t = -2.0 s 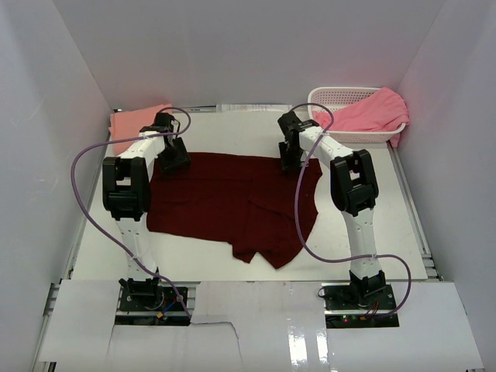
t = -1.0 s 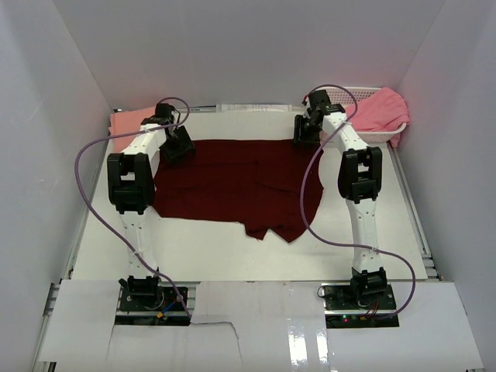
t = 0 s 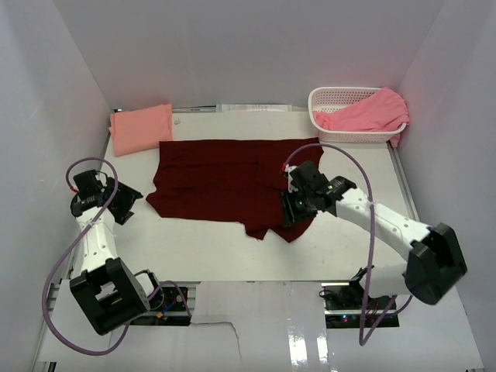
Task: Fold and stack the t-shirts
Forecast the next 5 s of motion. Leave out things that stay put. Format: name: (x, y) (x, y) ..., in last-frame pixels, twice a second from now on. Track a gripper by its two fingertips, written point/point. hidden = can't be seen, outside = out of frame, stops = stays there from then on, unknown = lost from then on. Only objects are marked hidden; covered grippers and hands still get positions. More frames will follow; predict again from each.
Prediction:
robot's left gripper: (133, 212)/(141, 196) (139, 218)/(145, 201) (142, 217)/(143, 204) (144, 204)/(144, 189) (145, 200)/(145, 186) (146, 184)/(147, 173) (158, 181)/(162, 170) (158, 201)/(166, 190) (158, 208)/(167, 196) (150, 212)/(159, 200) (156, 208)/(159, 204)
robot's right gripper: (284, 223)/(294, 220) (276, 241)/(285, 237) (271, 240)/(279, 236) (270, 240)/(278, 236) (268, 241)/(276, 237) (268, 243)/(276, 239) (267, 243)/(275, 239) (265, 244)/(273, 240) stops

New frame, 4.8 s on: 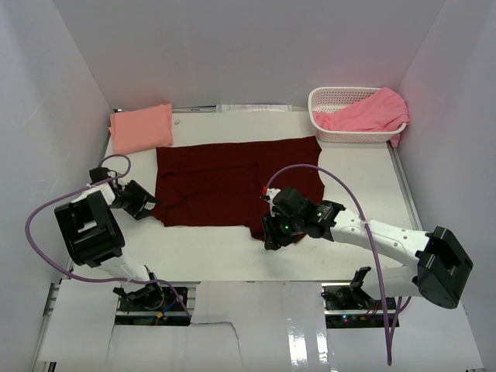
robot's left gripper: (154, 212)/(160, 201) (160, 215)/(162, 211) (161, 198)/(161, 198) (157, 178)/(158, 170) (156, 207)/(161, 190) (145, 204)/(150, 193) (149, 206)/(152, 199) (157, 205)/(161, 196) (158, 206)/(161, 200) (158, 201)/(159, 201) (161, 212)/(161, 212)

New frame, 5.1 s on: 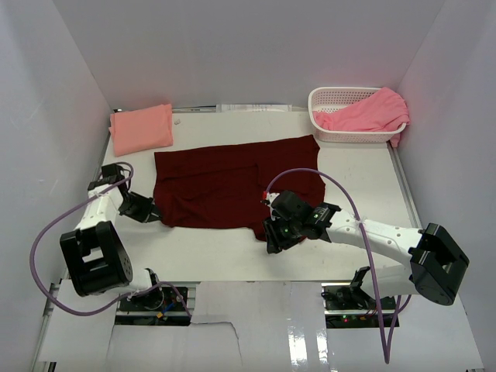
robot's left gripper: (162, 218)/(162, 217) (160, 227)/(160, 227) (153, 233)/(154, 232) (150, 234)/(150, 233) (147, 230)/(147, 230) (148, 230)/(149, 229) stops
robot's right gripper: (268, 251)/(276, 247) (270, 248)/(278, 244) (287, 225)/(297, 223) (300, 218)/(306, 217) (305, 221)/(310, 221) (308, 218)/(318, 218) (308, 214)/(319, 215) (302, 241)/(310, 245) (303, 235)/(311, 240) (297, 231)/(301, 234) (294, 226)/(294, 226)

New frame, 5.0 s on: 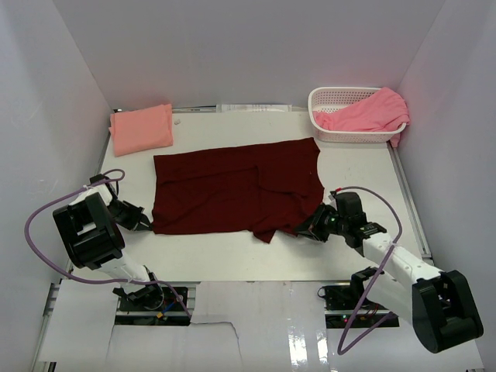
robot's right gripper: (294, 229)/(294, 229) (294, 200)/(294, 200) (293, 186)/(293, 186) (300, 181)/(308, 184) (304, 207)/(312, 210) (300, 214)/(306, 216) (300, 213)/(301, 214) (299, 211)/(304, 213) (300, 217)/(305, 219) (296, 213)/(304, 215) (296, 212)/(302, 214)

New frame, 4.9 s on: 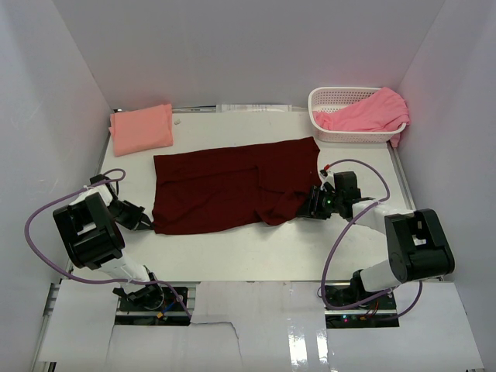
dark red t-shirt: (236, 187) (236, 187) (236, 187) (236, 187) (238, 189) (239, 191) (239, 189) (239, 183) (239, 179) (239, 176) (239, 174)
robot's left gripper: (153, 227)/(153, 227) (153, 227)/(153, 227) (153, 227)/(153, 227) (153, 227)/(153, 227) (153, 227)/(153, 227) (153, 227)/(154, 227) (152, 225)/(152, 225) (148, 218)/(149, 218) (146, 207)/(146, 207) (141, 194)/(141, 193) (143, 184)/(143, 184)
robot's right gripper: (296, 212)/(302, 214) (297, 212)/(302, 213) (297, 207)/(302, 208) (300, 207)/(300, 207) (304, 219)/(304, 219) (309, 224)/(309, 224) (316, 202)/(316, 202) (317, 180)/(317, 180) (318, 172)/(318, 172) (316, 161)/(316, 161) (314, 153)/(314, 153)

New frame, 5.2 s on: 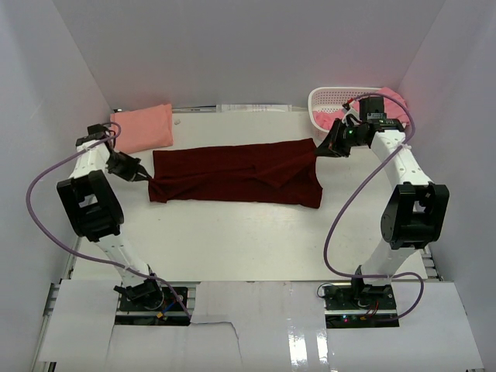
robot's left gripper: (150, 178)/(150, 178) (152, 175)/(152, 175) (150, 167)/(150, 167) (150, 167)/(150, 166) (152, 164)/(152, 164) (149, 169)/(158, 152) (151, 157)/(165, 143) (166, 173)/(184, 164) (170, 172)/(189, 166) (181, 177)/(199, 174) (177, 189)/(195, 186)
robot's right gripper: (315, 153)/(315, 153) (314, 149)/(314, 149) (313, 142)/(313, 142) (312, 143)/(312, 143) (311, 140)/(311, 140) (305, 130)/(314, 136) (294, 157)/(306, 160) (303, 188)/(315, 190) (306, 193)/(315, 194) (312, 197)/(312, 197) (315, 197)/(315, 197)

